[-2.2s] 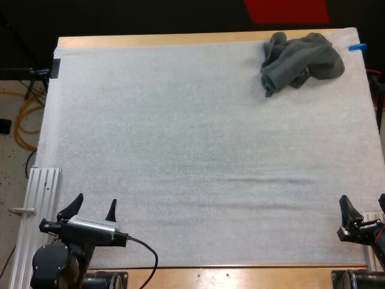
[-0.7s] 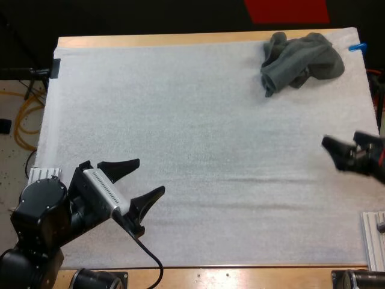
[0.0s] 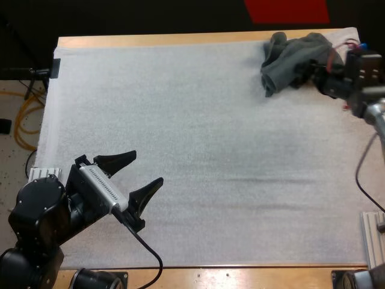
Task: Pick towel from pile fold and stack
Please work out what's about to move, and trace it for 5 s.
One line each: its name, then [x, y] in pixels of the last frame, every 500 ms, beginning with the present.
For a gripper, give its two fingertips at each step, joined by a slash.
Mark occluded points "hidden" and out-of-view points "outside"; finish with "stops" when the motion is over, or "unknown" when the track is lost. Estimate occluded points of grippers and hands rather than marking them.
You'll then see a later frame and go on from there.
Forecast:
dark gray towel: [302, 64] [302, 64] [299, 56] [305, 46] [314, 82] [266, 144] [231, 147] [222, 126] [218, 129] stops
robot's left gripper: [136, 159]/[159, 181] [133, 158]/[157, 178] [132, 157]/[156, 177] [132, 157]/[156, 177] [134, 165]/[157, 184] [135, 184]/[158, 200] [135, 184]/[158, 200] [135, 184]/[158, 200] [135, 185]/[157, 202] [132, 199]/[154, 215] [127, 204]/[151, 218]
robot's right gripper: [300, 70]/[326, 73] [275, 65]/[294, 77] [273, 61]/[273, 61] outside [304, 47]/[304, 46] [247, 156]/[247, 156] [199, 115]/[201, 114] [186, 102]/[205, 87] [232, 144]/[251, 126] [251, 179]/[269, 162] [243, 158]/[259, 149]

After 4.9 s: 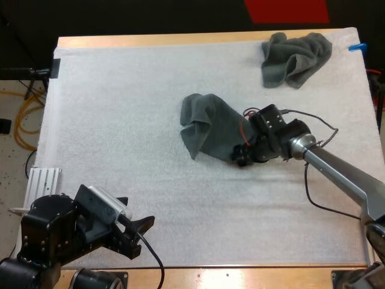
dark gray towel: [218, 129] [218, 129] [224, 128] [232, 131] [233, 132] [233, 132] [233, 132] [238, 141] [246, 156] [245, 161] [246, 161]
robot's left gripper: [127, 204]/[151, 218] [127, 204]/[151, 218] [127, 204]/[151, 218] [127, 204]/[151, 218] [127, 204]/[151, 218] [126, 203]/[150, 218] [126, 203]/[150, 217] [127, 201]/[151, 215] [162, 180]/[183, 198] [214, 166]/[234, 186] [232, 179]/[248, 201]
robot's right gripper: [239, 158]/[259, 147] [244, 153]/[246, 151] [262, 103]/[262, 103] [291, 87]/[291, 87] [286, 121]/[311, 108] [289, 157]/[306, 151] [274, 155]/[289, 152] [284, 165]/[284, 165] [294, 202]/[294, 202] [289, 204]/[290, 204] [289, 204]/[289, 204]

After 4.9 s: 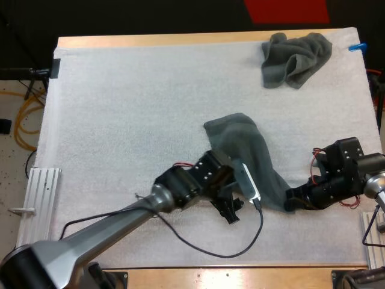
dark gray towel: [245, 161] [246, 161] [246, 158] [245, 155] [245, 166] [245, 186] [243, 190] [235, 175] [233, 165] [232, 160] [232, 160]
robot's left gripper: [234, 179]/[250, 202] [240, 175]/[256, 196] [249, 186]/[249, 187] [246, 166]/[247, 167] [233, 154]/[234, 154] [227, 185]/[228, 185] [222, 191]/[222, 191] [208, 145]/[209, 146] [204, 134]/[205, 134] [189, 97]/[206, 105] [167, 88]/[187, 97]
robot's right gripper: [289, 204]/[289, 204] [289, 204]/[289, 204] [289, 201]/[289, 201] [297, 187]/[298, 187] [302, 145]/[302, 145] [300, 180]/[301, 180] [282, 183]/[282, 183] [258, 142]/[259, 142] [261, 128]/[261, 128] [267, 102]/[285, 99] [284, 85]/[307, 77]

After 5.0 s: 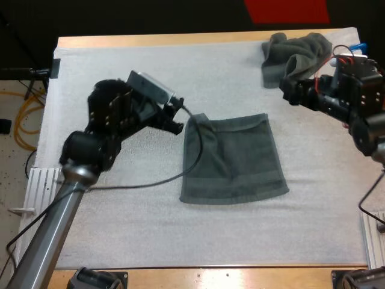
robot's left gripper: [167, 88]/[187, 97] [149, 127]/[170, 136] [148, 142]/[169, 151] [149, 144]/[169, 154] [149, 148]/[169, 156] [149, 148]/[169, 157] [152, 150]/[171, 159] [148, 156]/[167, 165] [115, 183]/[140, 191] [115, 198]/[143, 207] [122, 213]/[150, 220]
robot's right gripper: [284, 85]/[307, 77] [294, 109]/[311, 103] [259, 126]/[259, 126] [245, 121]/[245, 121] [245, 131]/[245, 131] [243, 117]/[243, 117] [246, 67]/[252, 66] [256, 80]/[286, 68] [281, 130]/[313, 117] [290, 180]/[321, 172] [286, 184]/[310, 189]

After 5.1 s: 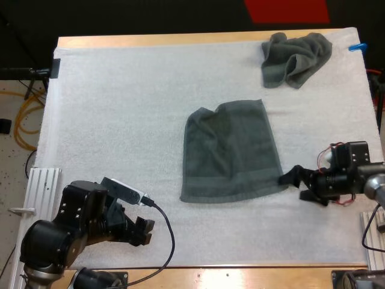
dark gray towel: [232, 154] [232, 154] [232, 154] [232, 154] [232, 154] [232, 154] [232, 154] [232, 154] [232, 154] [231, 161] [226, 172]
robot's left gripper: [125, 212]/[153, 220] [131, 209]/[158, 217] [139, 206]/[164, 216] [146, 182]/[170, 189] [168, 171]/[191, 172] [184, 188]/[204, 185] [193, 197]/[213, 194] [196, 194]/[216, 193] [201, 191]/[212, 191] [201, 197]/[201, 197] [192, 226]/[192, 227]
robot's right gripper: [283, 184]/[305, 190] [274, 178]/[290, 185] [270, 180]/[282, 184] [280, 184]/[280, 184] [280, 184]/[280, 184] [280, 184]/[281, 184] [280, 184]/[280, 184] [280, 184]/[281, 184] [280, 184]/[281, 184] [287, 186]/[287, 186] [279, 202]/[279, 202]

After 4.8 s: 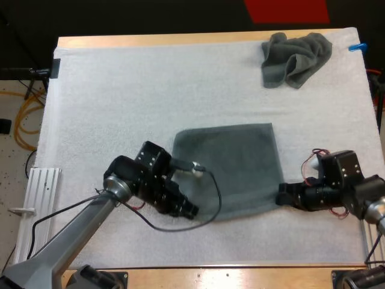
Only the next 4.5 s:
dark gray towel: [227, 172] [224, 171] [224, 165] [224, 160] [224, 157] stops
robot's left gripper: [196, 211]/[196, 211] [194, 205]/[194, 205] [194, 169]/[194, 169] [192, 157]/[192, 157] [189, 148]/[199, 147] [175, 115]/[195, 119] [136, 129]/[161, 141] [124, 171]/[149, 181] [132, 175]/[155, 186] [133, 175]/[156, 187]
robot's right gripper: [281, 198]/[282, 198] [273, 185]/[273, 185] [265, 152]/[265, 152] [263, 148]/[263, 148] [252, 129]/[269, 132] [256, 112]/[275, 108] [271, 129]/[296, 120] [292, 151]/[322, 144] [289, 143]/[310, 143] [270, 144]/[287, 147]

